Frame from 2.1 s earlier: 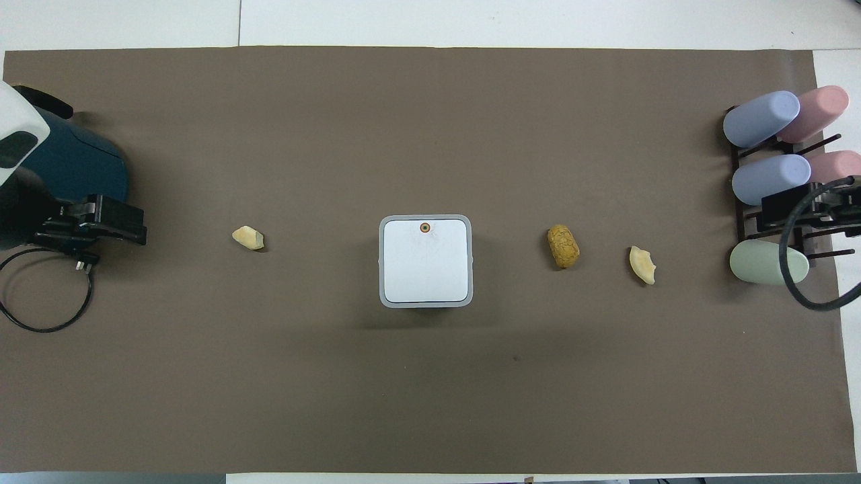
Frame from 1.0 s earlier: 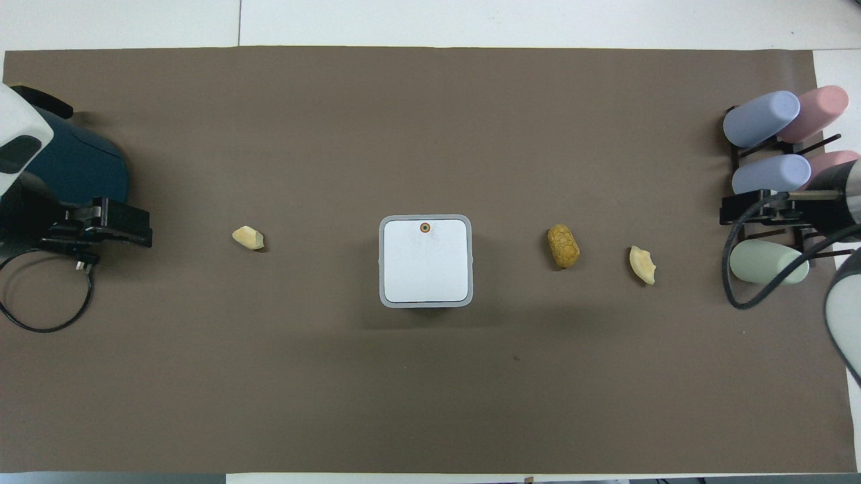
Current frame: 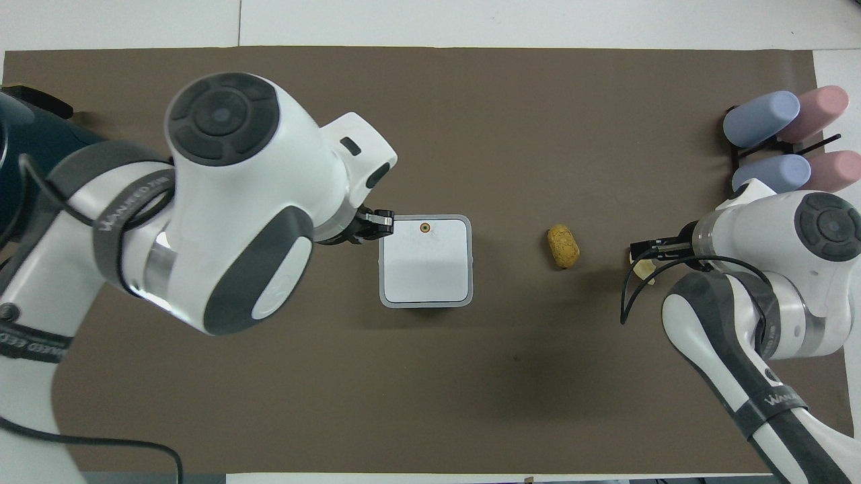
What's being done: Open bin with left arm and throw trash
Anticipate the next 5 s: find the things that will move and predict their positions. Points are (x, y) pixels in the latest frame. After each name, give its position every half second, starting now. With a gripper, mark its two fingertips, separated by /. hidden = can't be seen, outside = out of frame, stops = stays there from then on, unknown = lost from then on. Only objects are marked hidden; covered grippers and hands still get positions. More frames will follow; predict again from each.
white bin lid: (425, 261) (425, 261) (425, 261) (425, 261) (425, 261) (425, 261) (425, 261) (425, 261) (425, 263) (425, 291) (425, 294)
pale crescent food scrap: (642, 265) (642, 265) (642, 265) (642, 265) (648, 257) (657, 240) (646, 231) (618, 231) (613, 231) (594, 230) (494, 235)
robot's left gripper: (356, 233)/(355, 233) (411, 228)/(410, 228) (425, 231)/(425, 231) (427, 226)/(426, 226) (427, 223)/(427, 223) (426, 223)/(425, 223) (427, 223)/(426, 223) (426, 223)/(426, 223) (409, 223)/(408, 223) (377, 229)/(376, 229) (274, 229)/(274, 229)
robot's right gripper: (691, 247)/(641, 251) (679, 250)/(632, 256) (656, 254)/(619, 261) (643, 253)/(621, 257) (640, 249)/(636, 250) (651, 222)/(647, 223) (647, 208)/(643, 208) (610, 213)/(606, 212) (610, 213)/(606, 212) (576, 209)/(571, 209) (478, 218)/(474, 217)

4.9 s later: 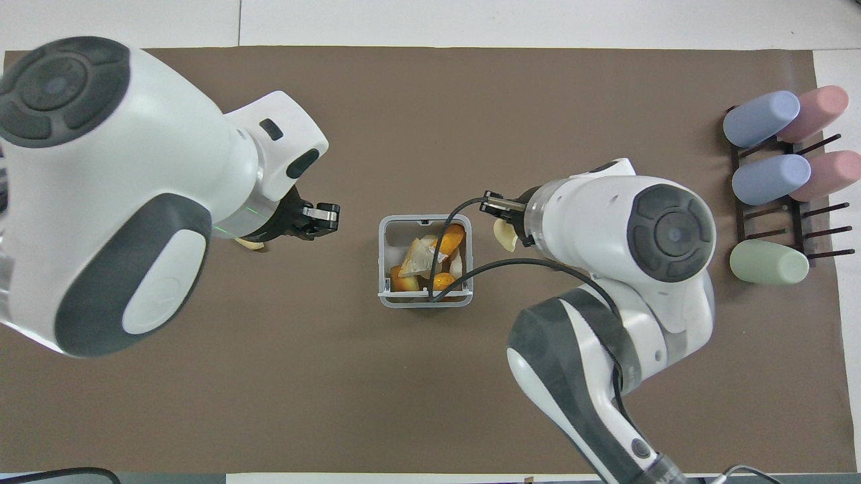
small pale food chunk: (248, 238) (248, 238) (248, 238) (248, 238) (248, 238) (248, 238) (248, 238) (248, 238) (248, 229) (269, 196) (380, 225)
pale crescent food scrap: (506, 233) (448, 244) (435, 263) (445, 263) stops
golden brown nugget: hidden hidden (562, 246) hidden (562, 246) (562, 246) (562, 246) (562, 246) (561, 247) (571, 234) (608, 215)
robot's left gripper: (293, 229)/(293, 229) (184, 232)/(181, 232) (178, 234)/(122, 229) (206, 217)/(149, 217) (241, 198)/(196, 219) (265, 212)/(225, 237) (263, 214)/(229, 243) (257, 222)/(239, 239) (247, 220)/(244, 222) (285, 180)/(282, 182) (395, 215)/(391, 215)
robot's right gripper: (493, 215)/(489, 214) (450, 228)/(446, 227) (446, 248)/(433, 244) (479, 246)/(428, 230) (555, 199)/(500, 191) (607, 199)/(552, 204) (609, 220)/(560, 228) (575, 234)/(540, 241) (568, 235)/(548, 239) (582, 217)/(564, 220) (622, 198)/(600, 201)

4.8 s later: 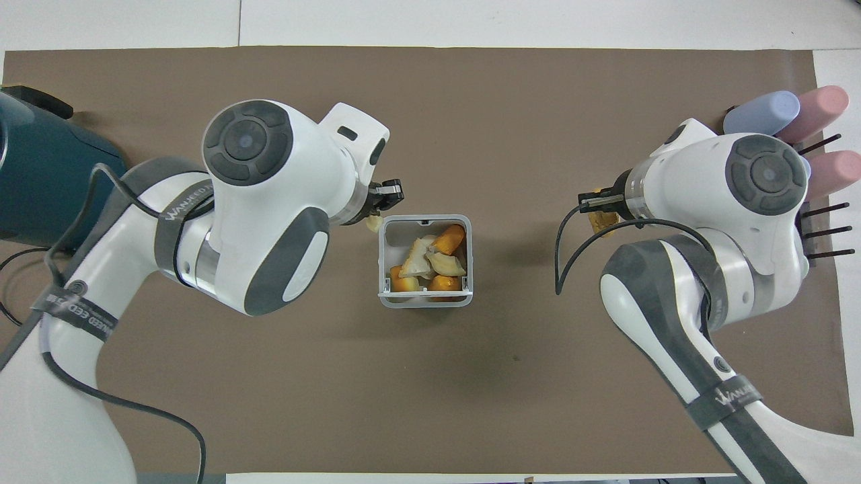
small pale food chunk: (370, 219) (400, 236) (401, 248) stops
golden brown nugget: (603, 215) (619, 214) (627, 214) (617, 215) (602, 217) (487, 231) (420, 255) (431, 240) stops
robot's left gripper: (373, 206)/(369, 207) (411, 222)/(389, 224) (429, 222)/(376, 227) (430, 222)/(376, 227) (376, 187)/(320, 196) (231, 197)/(164, 194) (178, 231)/(103, 226) (154, 225)/(77, 224) (146, 228)/(70, 229) (144, 228)/(67, 229) (136, 226)/(59, 229)
robot's right gripper: (613, 200)/(593, 202) (635, 195)/(612, 198) (638, 196)/(614, 199) (629, 198)/(606, 200) (592, 199)/(569, 199) (475, 225)/(454, 220) (445, 244)/(422, 239) (488, 229)/(434, 215) (581, 178)/(525, 165) (692, 181)/(628, 176) (816, 188)/(740, 187)

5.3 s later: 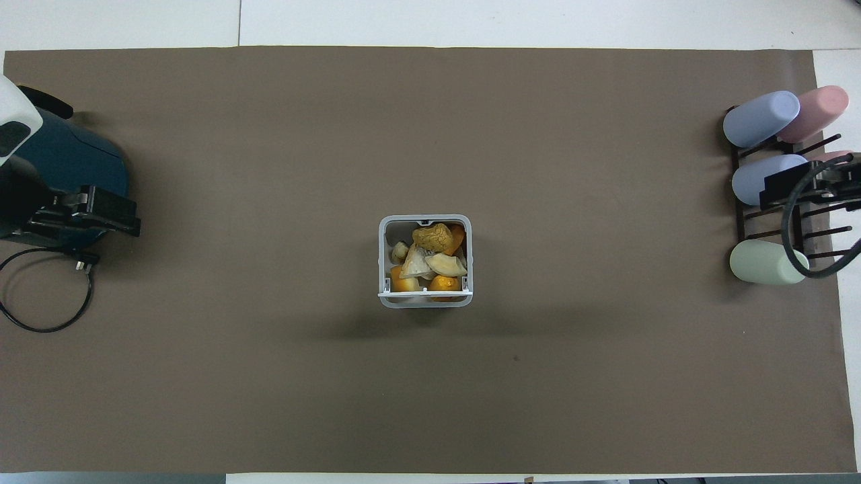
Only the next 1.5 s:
robot's right gripper: (849, 199)/(768, 199) outside/(781, 214) (838, 216)/(758, 217) (838, 210)/(758, 212)

